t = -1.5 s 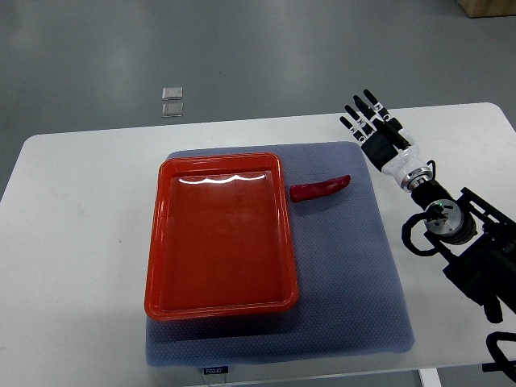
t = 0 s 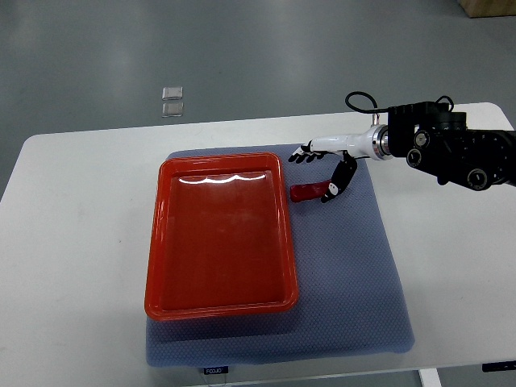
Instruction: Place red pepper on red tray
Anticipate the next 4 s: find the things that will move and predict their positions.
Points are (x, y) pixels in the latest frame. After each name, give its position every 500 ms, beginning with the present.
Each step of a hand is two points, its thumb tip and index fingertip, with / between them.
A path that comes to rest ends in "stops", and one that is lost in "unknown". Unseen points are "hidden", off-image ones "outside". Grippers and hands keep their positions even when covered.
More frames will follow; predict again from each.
red pepper: (320, 189) (320, 189) (323, 184) (331, 173) (279, 166) (252, 177) (251, 201) (248, 213) (246, 217)
black and white robot hand: (324, 200)/(291, 160) (323, 207)/(296, 174) (323, 204)/(303, 178) (327, 186)/(314, 166) (277, 177)/(263, 158) (251, 187)/(236, 169) (249, 210)/(236, 192) (245, 221)/(220, 195) (226, 201)/(198, 147)

